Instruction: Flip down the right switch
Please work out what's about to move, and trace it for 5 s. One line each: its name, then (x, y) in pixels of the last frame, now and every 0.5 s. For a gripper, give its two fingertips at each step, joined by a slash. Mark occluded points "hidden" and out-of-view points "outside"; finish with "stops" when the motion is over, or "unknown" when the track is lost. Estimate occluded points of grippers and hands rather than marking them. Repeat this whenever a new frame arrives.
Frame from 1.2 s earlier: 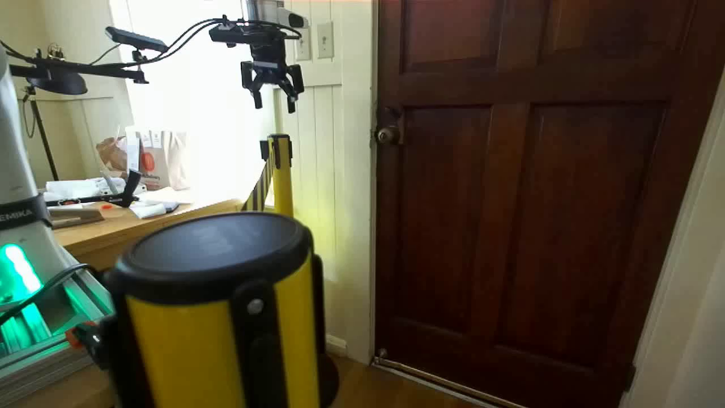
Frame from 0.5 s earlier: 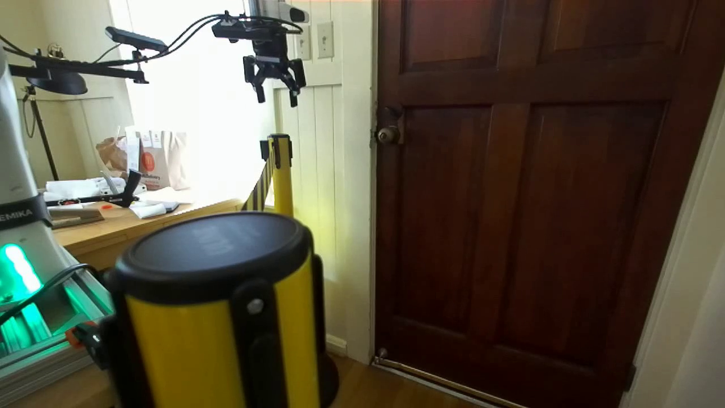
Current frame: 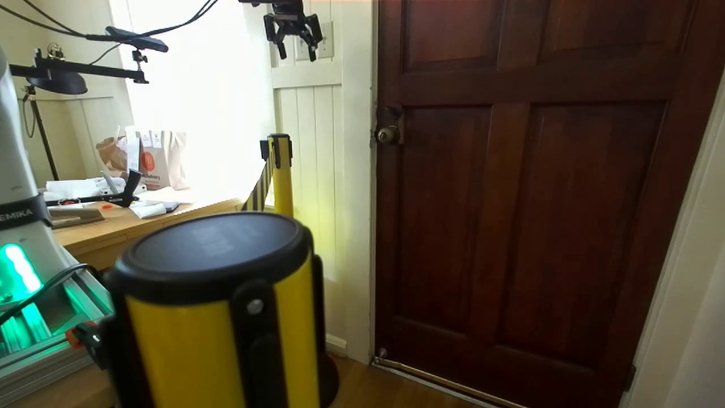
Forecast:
black robot gripper: (283, 59)/(313, 61) (291, 32)/(317, 32) (296, 26)/(321, 26) (303, 29)/(320, 29) (311, 29)/(321, 29) (318, 29)/(322, 29) (319, 33)/(322, 33) (320, 37)/(324, 37) (314, 34)/(318, 34) (308, 32)/(311, 31) (300, 24)/(303, 24)

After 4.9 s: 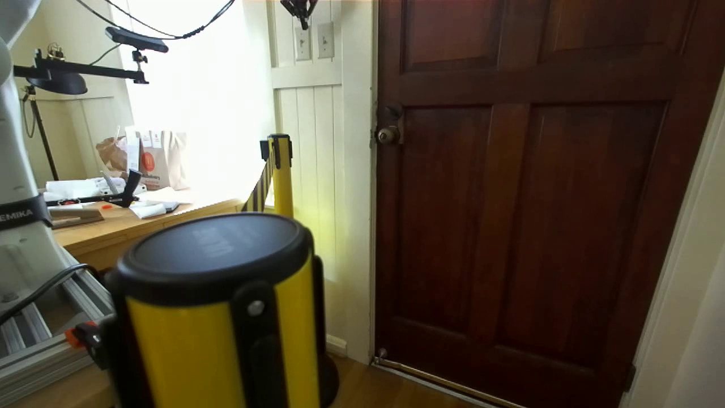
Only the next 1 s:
black robot gripper: (304, 29)/(307, 28) (293, 18)/(296, 18) (290, 7)/(293, 7)

